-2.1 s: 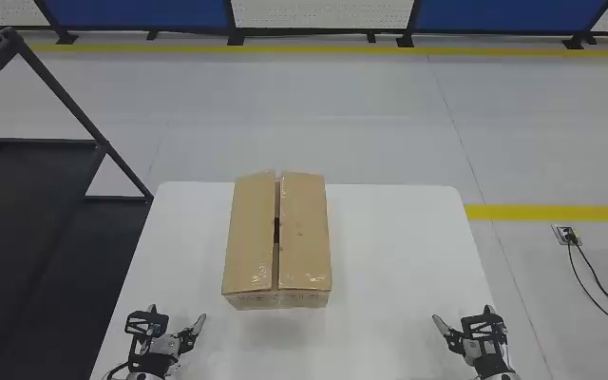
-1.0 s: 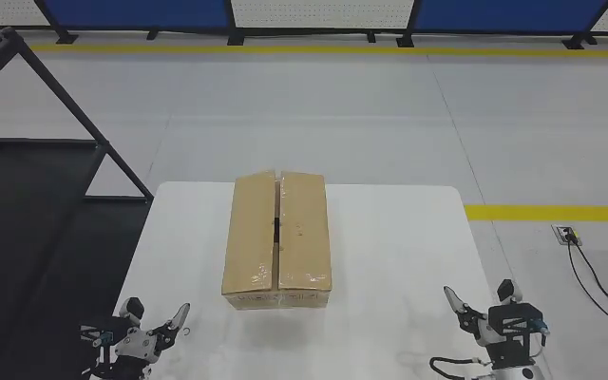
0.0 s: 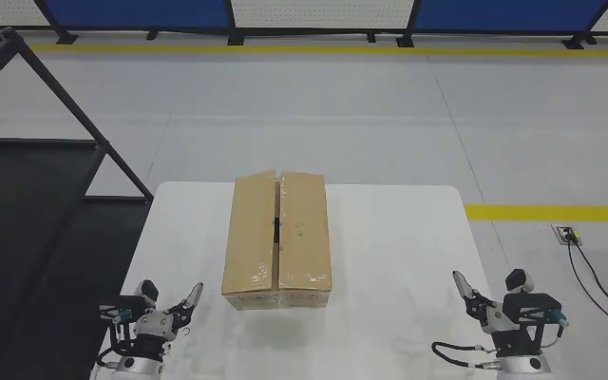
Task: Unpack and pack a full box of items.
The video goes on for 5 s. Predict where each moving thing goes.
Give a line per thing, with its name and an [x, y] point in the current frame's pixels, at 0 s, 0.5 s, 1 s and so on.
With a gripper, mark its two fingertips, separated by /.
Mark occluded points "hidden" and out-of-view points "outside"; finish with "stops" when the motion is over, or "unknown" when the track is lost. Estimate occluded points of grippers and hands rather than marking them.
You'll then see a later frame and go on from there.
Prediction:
cardboard box: [277, 241] [277, 241] [277, 241] [278, 241] [284, 241] [293, 240] [293, 240] [293, 240] [293, 240] [293, 240] [298, 238]
left gripper: [147, 281]/[201, 283] [165, 281]/[217, 288] [174, 282]/[220, 291] [167, 276]/[218, 281] [190, 272]/[234, 281] [217, 272]/[256, 289] [144, 284]/[193, 280] [120, 290]/[173, 280] [170, 287]/[220, 291] [213, 283]/[260, 299] [233, 279]/[276, 298]
right gripper: [453, 271]/[517, 270] [452, 271]/[516, 270] [453, 274]/[517, 272] [458, 274]/[521, 273] [468, 277]/[533, 278] [468, 279]/[534, 276] [416, 295]/[476, 272] [384, 305]/[440, 271] [381, 309]/[436, 274] [379, 312]/[432, 276] [376, 314]/[426, 275]

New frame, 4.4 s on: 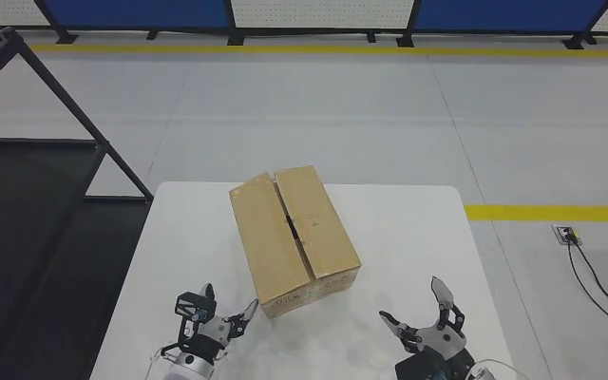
left gripper: [209, 284]/[257, 299] [229, 280]/[272, 298] [249, 276]/[288, 298] [187, 271]/[240, 279] [142, 272]/[198, 270] stops
right gripper: [379, 312]/[433, 276] [376, 313]/[428, 276] [374, 315]/[422, 275] [351, 311]/[391, 265] [336, 322]/[376, 269] [327, 326]/[364, 278] [326, 313]/[356, 278] [325, 300]/[348, 278] [325, 289]/[339, 275] [326, 282]/[329, 268] [326, 278]/[323, 265]

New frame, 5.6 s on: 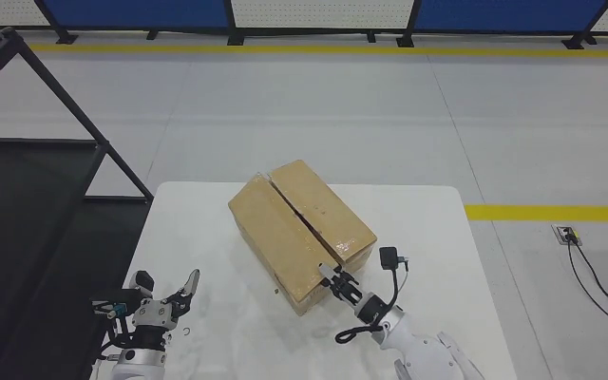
cardboard box: [302, 236] [308, 238] [315, 246] [316, 257] [315, 268] stops
clear tape strip: [266, 179] [270, 182] [275, 189] [275, 196] [274, 203] stops
left gripper: [142, 272]/[198, 270] [142, 272]/[198, 270] [142, 272]/[198, 270] [142, 272]/[198, 270] [141, 271]/[197, 269] [140, 267]/[195, 266] [144, 252]/[199, 254] [149, 237]/[202, 242] [170, 220]/[219, 234] [186, 217]/[231, 234] [200, 220]/[241, 241]
right gripper: [323, 276]/[320, 265] [331, 278]/[329, 268] [342, 289]/[340, 279] [346, 305]/[343, 295] [350, 320]/[348, 308] [362, 317]/[369, 298] [375, 318]/[380, 304] [389, 319]/[390, 310] [400, 331]/[399, 321] [399, 331]/[397, 320] [392, 319]/[389, 309]

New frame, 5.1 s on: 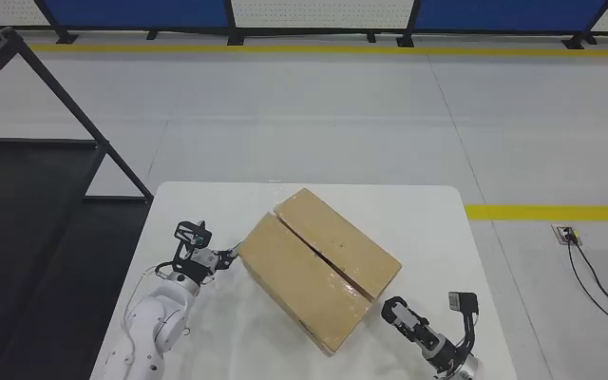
cardboard box: [317, 270] [317, 269] [316, 262] [319, 263] [322, 265] [324, 262] [325, 259] stops
clear tape strip: [275, 205] [272, 206] [269, 208] [269, 210] [269, 211] stops
left gripper: [203, 221]/[242, 243] [202, 227]/[242, 249] [200, 232]/[240, 256] [206, 233]/[244, 258] [211, 234]/[248, 260] [213, 235]/[251, 260] [217, 236]/[254, 261] [217, 236]/[256, 261] [189, 235]/[233, 258] [183, 232]/[227, 254] [210, 219]/[248, 244]
right gripper: [390, 316]/[388, 306] [380, 304]/[381, 293] [384, 287]/[385, 277] [392, 339]/[390, 319] [383, 373]/[383, 346] [364, 364]/[368, 339] [365, 352]/[369, 329] [372, 346]/[373, 324] [386, 353]/[382, 326] [389, 354]/[384, 327] [396, 360]/[389, 331]

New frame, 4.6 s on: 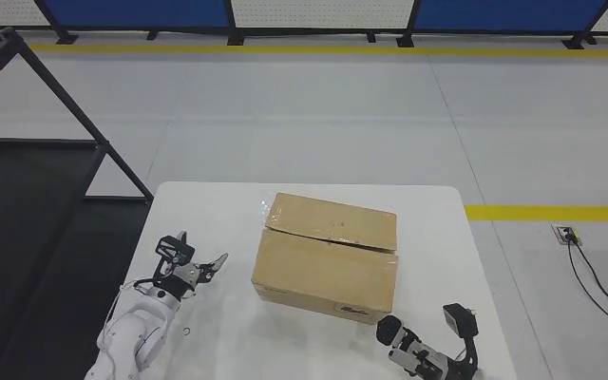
clear tape strip: [266, 215] [266, 215] [266, 215] [265, 215] [258, 214] [243, 213] [230, 215] [223, 226] [205, 231] [188, 236] [197, 248]
left gripper: [183, 232]/[227, 254] [217, 216]/[253, 241] [234, 209]/[266, 237] [221, 201]/[259, 221] [201, 194]/[245, 206] [171, 192]/[220, 198] [141, 202]/[196, 202] [118, 220]/[177, 214] [96, 235]/[155, 225] [74, 248]/[135, 235] [68, 246]/[132, 234]
right gripper: [389, 354]/[384, 327] [397, 361]/[390, 332] [401, 367]/[393, 336] [398, 366]/[392, 335] [395, 363]/[390, 332] [395, 358]/[389, 329] [392, 355]/[388, 325] [388, 355]/[384, 325] [385, 358]/[381, 326] [382, 359]/[378, 328] [389, 359]/[385, 326]

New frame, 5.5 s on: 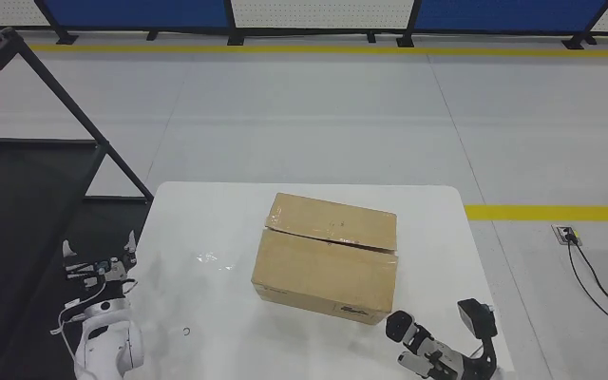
left gripper: [66, 240]/[132, 231] [80, 232]/[146, 228] [113, 219]/[173, 232] [142, 219]/[191, 245] [161, 229]/[201, 259] [178, 238]/[213, 270] [195, 248]/[224, 282] [219, 264]/[242, 302] [242, 280]/[260, 324] [247, 279]/[266, 323] [253, 278]/[271, 321]
right gripper: [399, 358]/[393, 323] [402, 353]/[395, 319] [421, 349]/[405, 311] [441, 332]/[417, 295] [443, 312]/[420, 281] [436, 296]/[420, 272] [430, 281]/[419, 263] [432, 277]/[422, 261] [438, 282]/[427, 265] [437, 285]/[427, 268] [436, 289]/[427, 271]

